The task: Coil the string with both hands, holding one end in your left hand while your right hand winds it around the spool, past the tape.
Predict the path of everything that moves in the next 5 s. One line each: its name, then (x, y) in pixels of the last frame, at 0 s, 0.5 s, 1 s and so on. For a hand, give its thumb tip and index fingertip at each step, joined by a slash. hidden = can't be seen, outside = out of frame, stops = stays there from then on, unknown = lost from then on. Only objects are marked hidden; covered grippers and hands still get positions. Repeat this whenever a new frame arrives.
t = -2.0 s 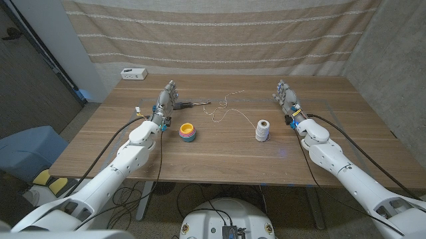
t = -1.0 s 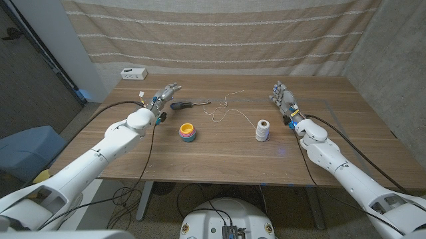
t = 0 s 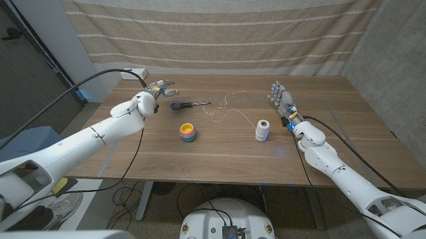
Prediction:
black-handled screwdriver: (186, 105) (186, 105) (186, 105) (186, 105) (186, 105) (186, 105) (186, 105) (186, 102) (186, 97) (186, 93) (185, 90)
left robot hand: (179, 93)/(175, 83) (180, 95)/(177, 83) (182, 99)/(178, 87) (183, 103)/(180, 91) (184, 108)/(182, 97) (185, 110)/(184, 100) (185, 111)/(184, 101) (183, 107)/(184, 98) (181, 103)/(184, 94) (179, 98)/(184, 89) (178, 96)/(184, 86)
right robot hand: (268, 96)/(277, 82) (264, 93)/(272, 79) (261, 91)/(269, 77) (260, 90)/(268, 77) (260, 91)/(267, 77) (259, 92)/(267, 78) (260, 92)/(267, 78) (261, 93)/(266, 80) (263, 94)/(263, 82) (264, 96)/(261, 85) (257, 93)/(261, 87)

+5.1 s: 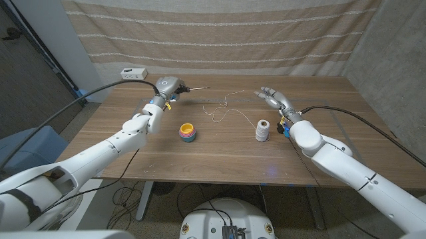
black-handled screwdriver: (184, 90) (186, 88) (187, 89) (187, 89) (187, 89) (187, 89) (187, 88) (188, 86) (189, 83) stops
white spool of string: (262, 131) (262, 131) (262, 131) (262, 131) (261, 131) (260, 133) (256, 119) (249, 106) (235, 93) (220, 80) (204, 74)
left robot hand: (178, 96)/(184, 86) (178, 95)/(185, 84) (179, 95)/(185, 85) (179, 95)/(186, 85) (179, 95)/(186, 85) (179, 95)/(186, 85) (179, 94)/(186, 84) (181, 92)/(187, 82) (181, 89)/(187, 80) stops
right robot hand: (255, 92)/(262, 88) (252, 103)/(260, 98) (251, 113)/(262, 105) (251, 122)/(264, 112) (252, 133)/(261, 120) (255, 133)/(262, 122) (250, 121)/(258, 110) (242, 105)/(250, 97) (231, 92)/(237, 83) (219, 78)/(223, 70) (204, 71)/(206, 63)

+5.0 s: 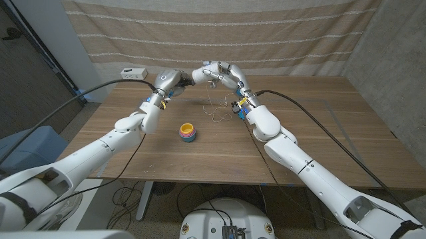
black-handled screwdriver: (190, 82) (192, 86) (191, 87) (189, 85) (187, 79) (185, 74) (187, 72) (191, 71) (195, 73) (198, 77) (200, 81)
white spool of string: (204, 74) (196, 68) (203, 60) (215, 56) (230, 63) (238, 74) (239, 89) (234, 102) (225, 103) (218, 91) (212, 75)
loose white string: (218, 108) (215, 108) (215, 107) (214, 105) (213, 101) (208, 99) (207, 100) (208, 100) (208, 101) (208, 103) (211, 104)
left robot hand: (183, 88)/(189, 78) (184, 92)/(190, 82) (184, 93)/(190, 83) (183, 91)/(188, 81) (181, 86)/(184, 76) (180, 83)/(181, 71) (182, 81)/(183, 69) (184, 79)/(186, 67) (188, 81)/(191, 69) (192, 84)/(195, 72) (194, 88)/(198, 76)
right robot hand: (204, 71)/(206, 63) (195, 65)/(197, 58) (201, 57)/(204, 50) (213, 51)/(219, 47) (228, 59)/(233, 55) (237, 69)/(243, 67) (238, 84)/(243, 82) (234, 98)/(238, 95) (226, 98)/(226, 93) (221, 87)/(217, 81) (214, 71)/(210, 65)

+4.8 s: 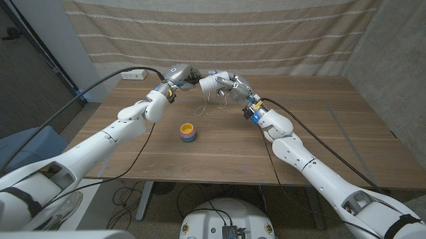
white spool of string: (214, 82) (209, 64) (218, 56) (227, 53) (238, 67) (243, 80) (244, 91) (245, 103) (229, 95) (217, 82) (212, 62)
right robot hand: (216, 78)/(212, 72) (212, 60)/(208, 54) (218, 52)/(217, 47) (226, 47)/(228, 44) (237, 62)/(241, 60) (242, 75)/(247, 73) (244, 87)/(247, 84) (246, 99)/(248, 96) (233, 91)/(228, 85) (221, 78)/(215, 71) (216, 57)/(210, 50)

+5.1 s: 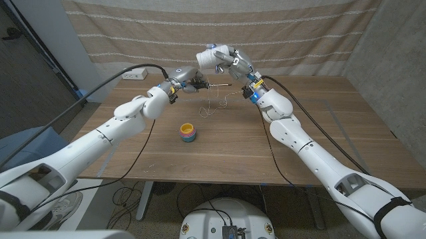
black-handled screwdriver: (205, 85) (204, 86) (203, 84) (202, 81) (203, 79) (205, 77) (207, 77) (209, 77) (210, 81) (212, 87) (212, 90)
white spool of string: (212, 58) (222, 46) (237, 57) (252, 68) (259, 81) (265, 94) (254, 94) (238, 92) (228, 80) (230, 64) (236, 49)
left robot hand: (198, 90)/(200, 78) (197, 92)/(200, 80) (196, 91)/(198, 78) (196, 90)/(196, 76) (197, 87)/(198, 73) (198, 84)/(200, 71) (200, 84)/(202, 71) (201, 84)/(204, 71) (202, 88)/(206, 75) (203, 92)/(208, 81) (204, 96)/(209, 84)
right robot hand: (215, 53)/(210, 46) (224, 41)/(222, 37) (238, 52)/(239, 49) (252, 62)/(256, 61) (260, 76)/(263, 75) (267, 90)/(270, 89) (256, 90)/(256, 87) (241, 87)/(238, 82) (232, 78)/(226, 70) (233, 61)/(228, 52) (238, 45)/(235, 37)

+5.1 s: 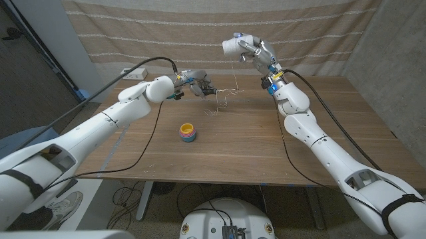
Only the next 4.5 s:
black-handled screwdriver: (212, 91) (214, 92) (214, 92) (211, 91) (209, 93) (207, 97) (206, 101) (205, 104) (205, 106) (204, 108)
white spool of string: (237, 46) (241, 42) (244, 43) (248, 52) (252, 64) (253, 76) (255, 88) (256, 98) (255, 106) (253, 113)
loose white string: (222, 96) (222, 95) (223, 95) (223, 97) (223, 100) (223, 103) (223, 106) (223, 108) stops
left robot hand: (204, 96)/(209, 84) (205, 97)/(210, 85) (205, 97)/(211, 85) (202, 96)/(209, 85) (200, 97)/(207, 87) (199, 100)/(206, 91) (197, 104)/(205, 96) (197, 106)/(204, 98) (200, 108)/(206, 95) (204, 109)/(207, 92)
right robot hand: (240, 42)/(237, 35) (243, 38)/(242, 33) (246, 39)/(246, 34) (247, 48)/(250, 43) (250, 60)/(254, 55) (251, 73)/(257, 66) (252, 85)/(259, 78) (253, 95)/(261, 87) (251, 97)/(260, 88) (250, 99)/(259, 89)

